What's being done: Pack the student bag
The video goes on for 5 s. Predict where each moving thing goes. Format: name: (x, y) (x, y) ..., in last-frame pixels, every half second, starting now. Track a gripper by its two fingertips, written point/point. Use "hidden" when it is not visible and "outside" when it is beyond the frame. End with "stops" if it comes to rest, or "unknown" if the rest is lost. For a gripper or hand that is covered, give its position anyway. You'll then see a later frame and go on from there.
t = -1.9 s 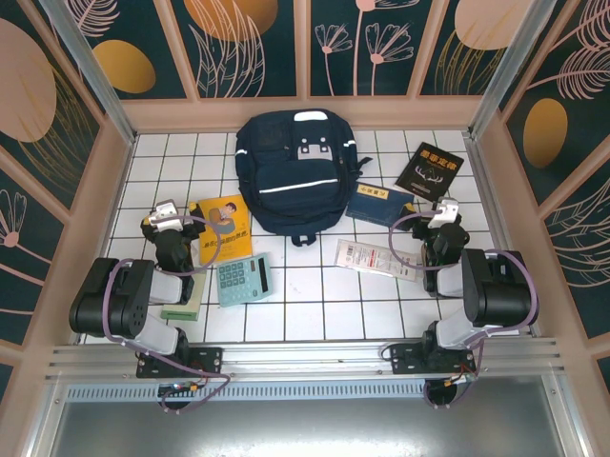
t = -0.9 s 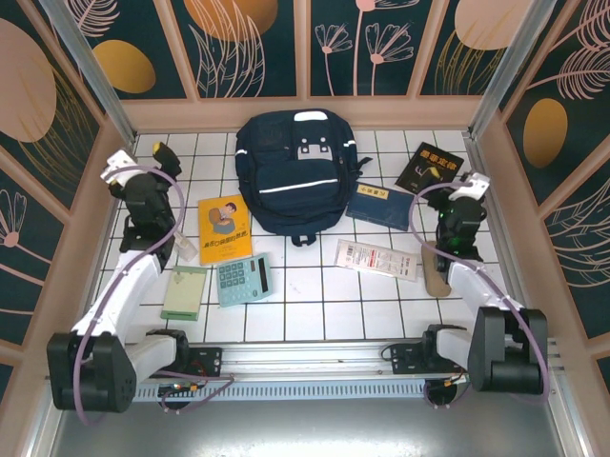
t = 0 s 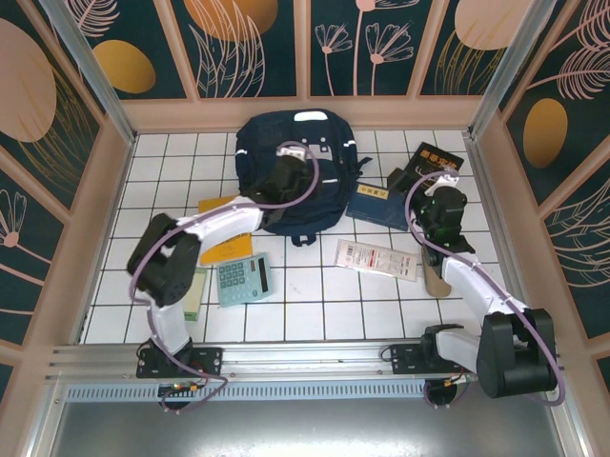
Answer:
navy blue backpack: (296, 173) (296, 173) (292, 174) (288, 175) (286, 178) (285, 181) stops
yellow book: (225, 228) (225, 228) (221, 229) (216, 231) stops
robot's left gripper: (289, 175)/(314, 178) (314, 179)/(337, 189) (325, 188)/(326, 188) (309, 170)/(309, 170) (303, 171)/(303, 171) (296, 170)/(297, 170) (296, 171)/(297, 171) (297, 171)/(298, 171) (297, 171)/(298, 171) (297, 171)/(298, 171) (308, 165)/(308, 165)
robot's right gripper: (397, 170)/(420, 184) (400, 172)/(422, 188) (393, 175)/(415, 190) (364, 180)/(379, 185) (350, 190)/(363, 191) (345, 180)/(356, 178) (342, 180)/(351, 177) (336, 180)/(345, 177) (337, 188)/(343, 185) (341, 189)/(342, 189) (337, 199)/(337, 199)

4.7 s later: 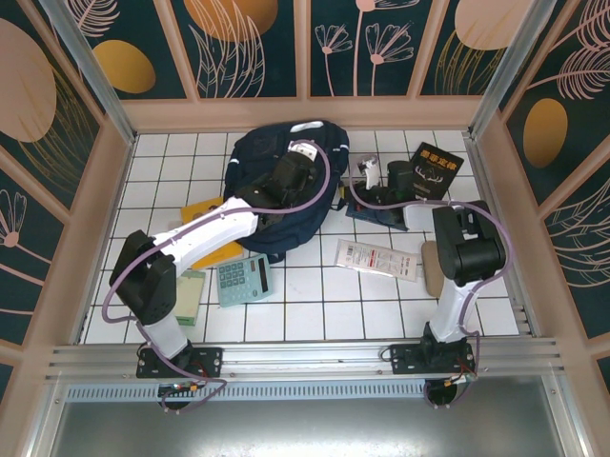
robot's left gripper: (298, 170)/(298, 171) (309, 162)/(309, 162) (311, 155)/(311, 155) (317, 141)/(318, 140) (264, 172)/(278, 168) (240, 211)/(255, 206) (279, 235)/(290, 232) (304, 233)/(316, 230) (295, 240)/(309, 238) (297, 238)/(311, 236) (300, 238)/(301, 238)
robot's right gripper: (341, 189)/(341, 189) (332, 206)/(332, 206) (315, 220)/(315, 219) (301, 237)/(301, 237) (299, 238)/(303, 234) (290, 247)/(299, 239) (329, 217)/(342, 212) (338, 214)/(353, 210) (340, 214)/(355, 210) stops

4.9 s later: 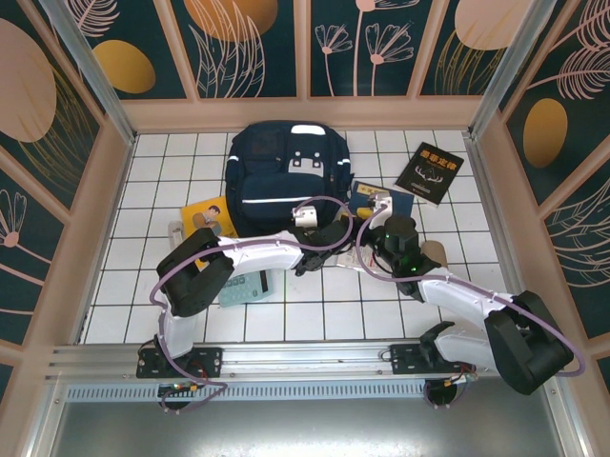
navy blue backpack: (287, 186) (287, 186) (288, 188) (288, 188) (290, 188) (292, 187) (295, 187) (299, 188) (298, 190) (298, 191) (291, 188)
robot's left gripper: (299, 238)/(302, 238) (295, 237)/(295, 237) (291, 235)/(292, 234) (297, 235)/(297, 235) (297, 234)/(298, 234) (268, 224)/(269, 224) (268, 223)/(269, 223) (282, 228)/(283, 228) (285, 239)/(285, 240) stops
robot's right gripper: (343, 213)/(358, 210) (348, 210)/(365, 209) (343, 212)/(356, 216) (322, 215)/(334, 221) (324, 207)/(324, 207) (346, 190)/(346, 190) (342, 177)/(353, 183) (317, 206)/(331, 210) (317, 223)/(329, 232) (320, 222)/(330, 234) (315, 219)/(321, 225)

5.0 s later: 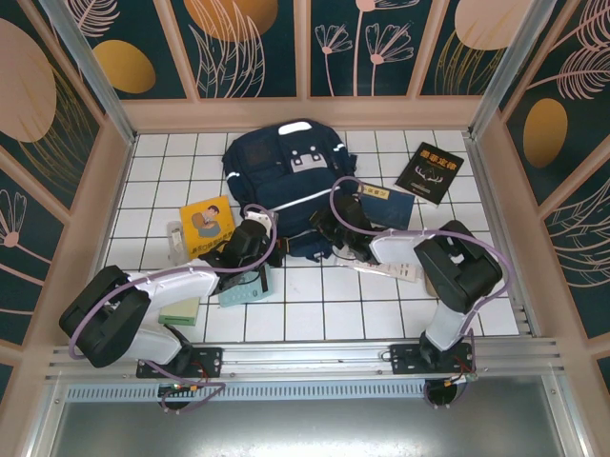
robot's left gripper: (285, 243)/(286, 243) (284, 243)/(284, 243) (281, 241)/(282, 241) (282, 242)/(283, 242) (283, 244)/(284, 244) (283, 242)/(284, 242) (268, 232)/(269, 232) (243, 222)/(243, 222) (229, 213)/(230, 213) (210, 210)/(225, 204) (225, 204)/(246, 199)
robot's right gripper: (315, 219)/(320, 225) (322, 218)/(322, 218) (342, 202)/(342, 202) (338, 205)/(347, 212) (331, 208)/(341, 216) (334, 207)/(334, 208) (342, 184)/(342, 184) (354, 182)/(354, 182) (352, 185)/(352, 185) (353, 182)/(353, 182) (339, 180)/(340, 181)

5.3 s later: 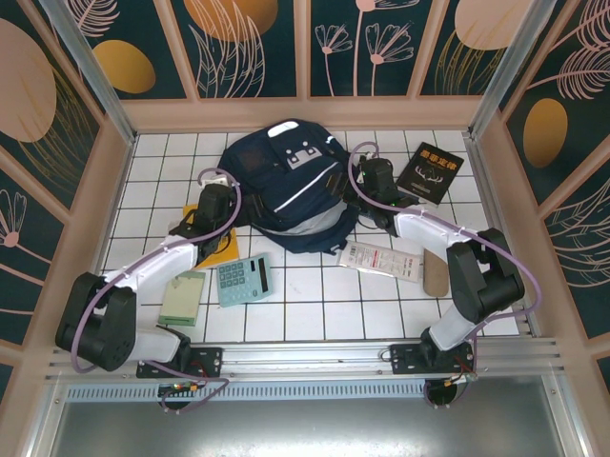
robot's left gripper: (224, 208)/(253, 201) (224, 207)/(254, 200) (282, 209)/(311, 209) (313, 221)/(344, 224) (231, 217)/(263, 207) (177, 252)/(203, 231) (181, 250)/(203, 229) (186, 253)/(206, 232) (195, 258)/(215, 237) (195, 258)/(215, 238) (204, 250)/(219, 233)
robot's right gripper: (332, 181)/(346, 187) (359, 174)/(386, 186) (391, 176)/(417, 193) (388, 178)/(413, 194) (322, 192)/(347, 198) (258, 215)/(273, 215) (239, 232)/(249, 231) (238, 233)/(248, 232) (236, 237)/(244, 236) (238, 237)/(245, 236) (243, 231)/(248, 230)

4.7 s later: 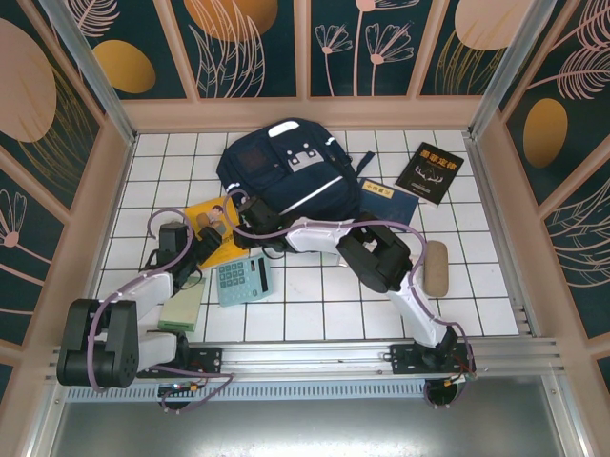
yellow book: (217, 232) (225, 226) (226, 221) (216, 224) (218, 205) (232, 193) (246, 190) (273, 189) (313, 189) (353, 189) (409, 192)
robot's left gripper: (197, 257)/(216, 237) (209, 250)/(223, 234) (212, 239)/(223, 225) (220, 242)/(226, 235) (218, 233)/(220, 230) (226, 219)/(228, 217) (243, 219)/(244, 218) (243, 219)/(246, 216) (234, 213)/(247, 207) (264, 206)/(281, 204) (313, 202)/(328, 206)
robot's right gripper: (238, 237)/(244, 236) (246, 227)/(252, 227) (248, 225)/(254, 224) (239, 232)/(245, 231) (245, 229)/(262, 228) (255, 198)/(269, 200) (255, 193)/(261, 196) (261, 194)/(262, 194) (302, 193)/(303, 194) (359, 196)/(362, 197) (408, 200)/(411, 202)

